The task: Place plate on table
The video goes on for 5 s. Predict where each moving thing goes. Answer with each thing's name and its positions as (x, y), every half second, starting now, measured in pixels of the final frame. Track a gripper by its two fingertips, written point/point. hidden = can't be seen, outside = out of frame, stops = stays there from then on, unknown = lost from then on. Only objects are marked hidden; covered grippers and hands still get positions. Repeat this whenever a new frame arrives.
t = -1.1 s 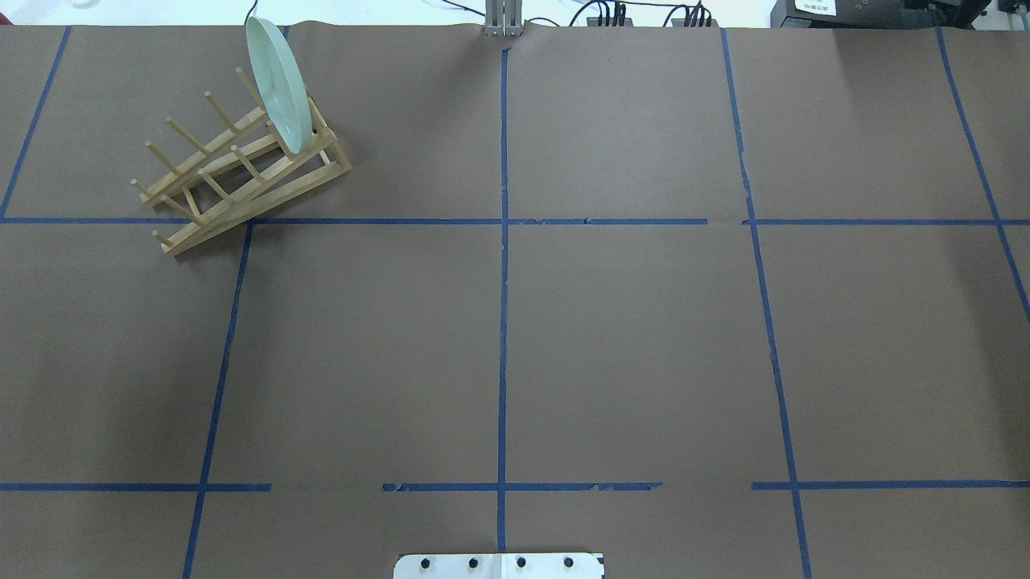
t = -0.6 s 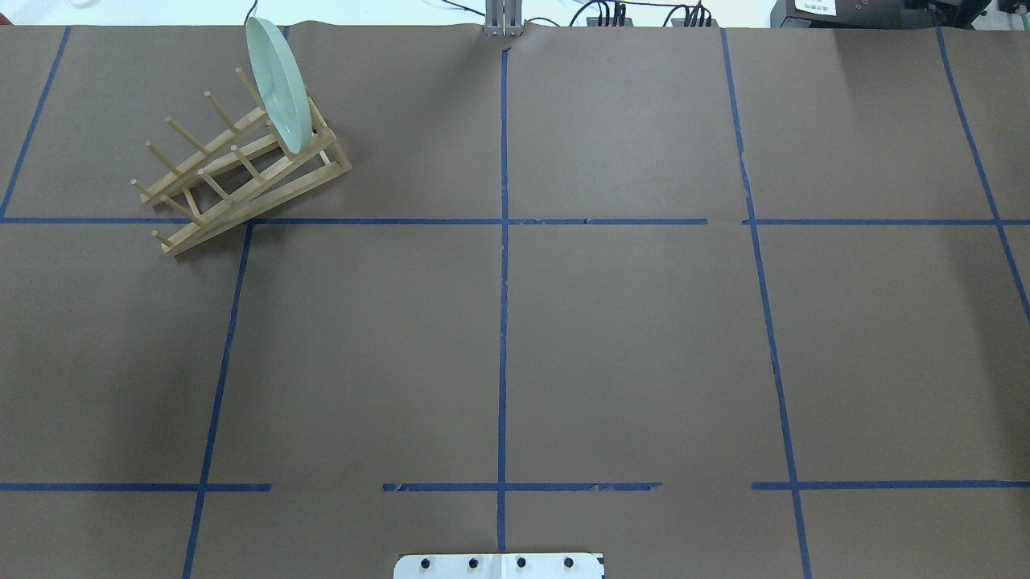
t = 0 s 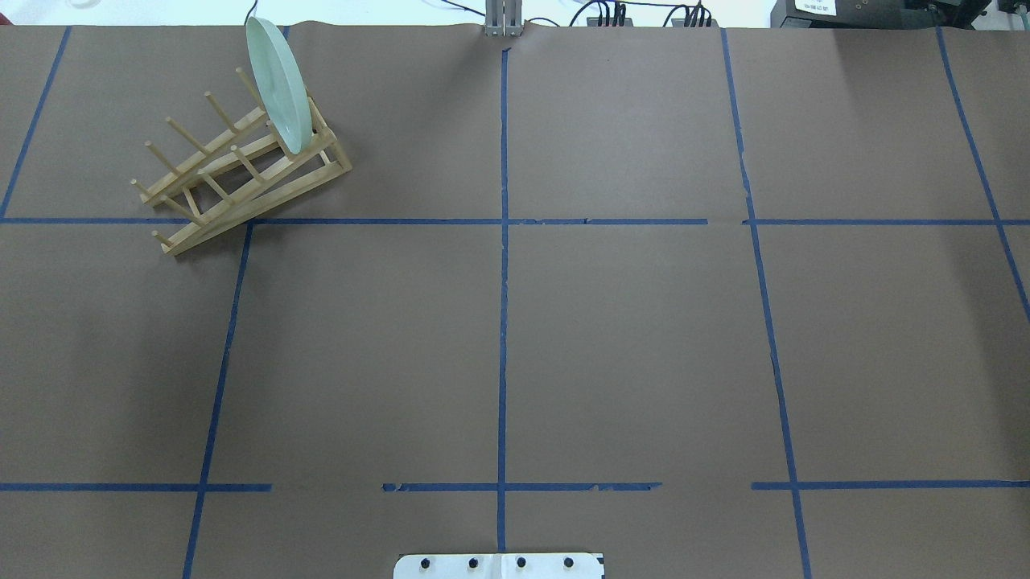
pale green plate: (278, 85) (278, 85) (278, 85) (279, 84) (281, 82) (283, 80) (291, 77) (333, 139) (360, 309) (354, 336) (341, 373)
robot's left gripper: outside (45, 103)/(94, 74) (170, 56)/(201, 4) (253, 42)/outside (279, 62)/(294, 2) (290, 40)/(293, 28) (290, 3)/(291, 1) (351, 71)/(352, 69) (405, 254)/(407, 252) (407, 322)/(409, 321) (388, 343)/(405, 338)

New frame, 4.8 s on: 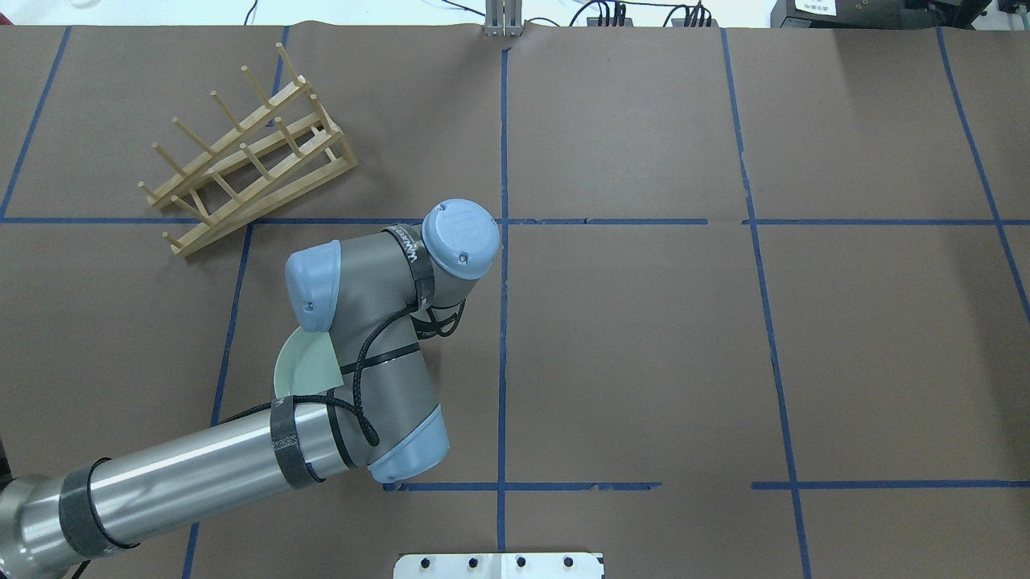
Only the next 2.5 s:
robot's left gripper: (396, 346)/(399, 345) (370, 267)/(424, 249) (224, 70)/(290, 36) outside/(11, 70) outside outside

